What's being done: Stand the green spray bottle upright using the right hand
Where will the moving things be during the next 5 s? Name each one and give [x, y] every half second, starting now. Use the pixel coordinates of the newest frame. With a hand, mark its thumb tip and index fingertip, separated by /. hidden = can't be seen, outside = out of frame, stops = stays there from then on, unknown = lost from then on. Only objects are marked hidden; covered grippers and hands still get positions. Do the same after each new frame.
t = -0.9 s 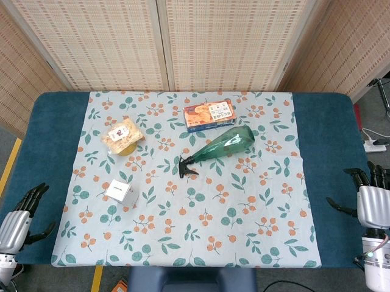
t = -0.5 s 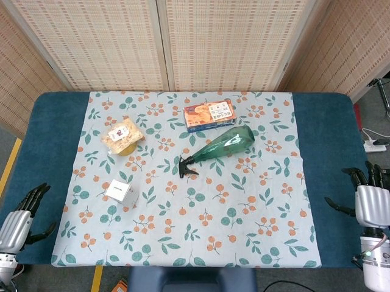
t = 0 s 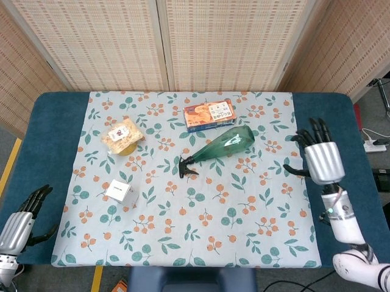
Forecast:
green spray bottle: [222, 147] [222, 147] [222, 147] [222, 147] [222, 147] [225, 150] [221, 148] [211, 144] [213, 144] [226, 144] [234, 152]
right robot hand: [283, 165]/[291, 139] [229, 157]/[215, 133] [206, 158]/[198, 142] [199, 159]/[192, 142] [197, 161]/[193, 145] [197, 162]/[194, 151] [194, 160]/[191, 149] [194, 156]/[188, 139] [204, 153]/[198, 130] [223, 153]/[228, 125] [231, 154]/[246, 130]

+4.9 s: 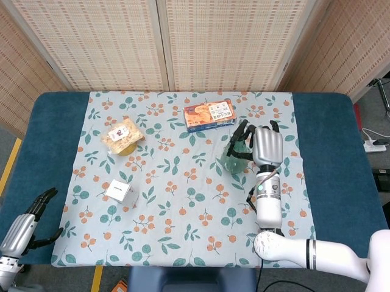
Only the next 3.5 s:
green spray bottle: [235, 151] [227, 153] [226, 156] [226, 158] stops
right robot hand: [232, 153]/[247, 130] [227, 155]/[241, 131] [225, 157]/[238, 135] [225, 160]/[238, 137] [226, 162]/[238, 139] [228, 167]/[238, 141] [232, 170]/[244, 134] [273, 186]/[285, 148]

